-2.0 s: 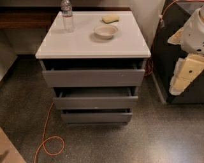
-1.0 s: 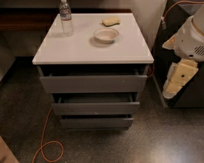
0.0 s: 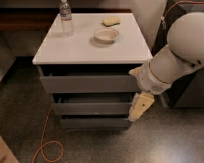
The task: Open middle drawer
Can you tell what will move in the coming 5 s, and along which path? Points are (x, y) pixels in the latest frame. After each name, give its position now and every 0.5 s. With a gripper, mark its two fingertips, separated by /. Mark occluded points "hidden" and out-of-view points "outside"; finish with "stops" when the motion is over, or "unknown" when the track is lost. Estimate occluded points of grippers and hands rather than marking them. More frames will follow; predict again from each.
robot gripper: (129, 73)/(131, 120) (120, 81)/(124, 127) (112, 89)/(118, 133) (113, 92)/(120, 135) (115, 96)/(123, 136) (117, 99)/(125, 135) (116, 101)/(124, 133) (116, 101)/(123, 132) (115, 102)/(122, 131) (116, 100)/(122, 128) (116, 98)/(121, 124)

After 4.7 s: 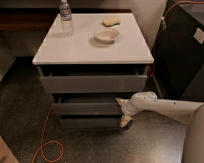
gray drawer: (96, 105) (96, 105) (96, 105) (95, 105) (95, 106) (95, 106) (95, 107) (95, 108) stops
robot gripper: (116, 99)/(122, 126) (115, 97)/(120, 124) (115, 98)/(118, 120) (114, 101)/(117, 117) (114, 103)/(115, 113) (114, 104)/(115, 115) (114, 106)/(115, 117) (114, 108)/(115, 118) (113, 109)/(115, 119) stops

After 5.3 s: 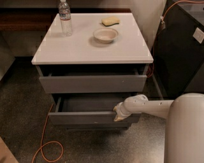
robot gripper: (113, 110)/(114, 121) (113, 110)/(114, 121) (108, 109)/(112, 124) (106, 106)/(111, 131) (104, 110)/(107, 123) (109, 108)/(110, 113) (113, 106)/(114, 108) (113, 105)/(114, 108) (112, 106)/(113, 108) (111, 108)/(112, 110) (110, 112)/(110, 114)

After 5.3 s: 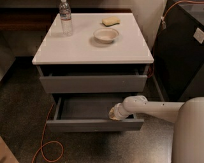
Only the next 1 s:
gray drawer: (95, 113) (95, 115) (95, 117)
robot gripper: (109, 115)/(110, 117) (108, 118)/(109, 120) (107, 122)/(108, 124)

